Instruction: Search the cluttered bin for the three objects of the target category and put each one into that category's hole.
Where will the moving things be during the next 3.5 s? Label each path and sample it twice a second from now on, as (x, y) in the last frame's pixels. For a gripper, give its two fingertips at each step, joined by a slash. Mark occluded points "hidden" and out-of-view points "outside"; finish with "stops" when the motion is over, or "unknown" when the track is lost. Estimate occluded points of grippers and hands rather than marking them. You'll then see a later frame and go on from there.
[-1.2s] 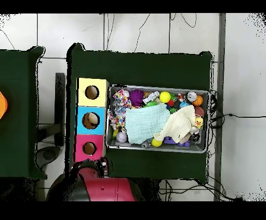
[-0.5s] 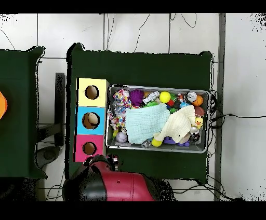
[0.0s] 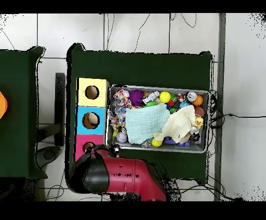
robot gripper: (100, 152)/(114, 152) (100, 134)/(114, 134) (110, 126)/(124, 127) (125, 126)/(139, 127) (133, 134)/(147, 134) (138, 152)/(151, 148) (143, 168)/(155, 162) (146, 181)/(157, 174)

